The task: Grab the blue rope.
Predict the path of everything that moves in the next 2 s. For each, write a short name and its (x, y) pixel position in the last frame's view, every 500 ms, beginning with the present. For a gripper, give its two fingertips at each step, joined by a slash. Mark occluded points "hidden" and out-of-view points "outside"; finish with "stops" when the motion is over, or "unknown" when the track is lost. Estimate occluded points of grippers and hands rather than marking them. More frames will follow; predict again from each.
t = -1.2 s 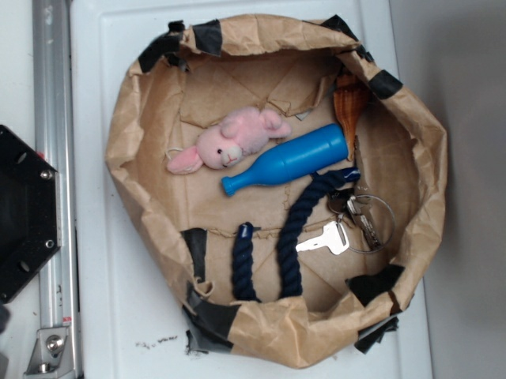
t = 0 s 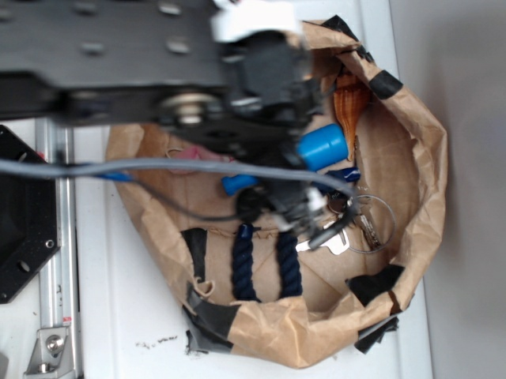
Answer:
dark blue rope: (288, 240) (288, 240) (285, 241) (279, 228) (275, 215)
black robot gripper: (304, 221)/(273, 134) (329, 257)/(306, 172) (310, 267)/(300, 195) (293, 239)/(288, 201) (285, 221)/(283, 201)

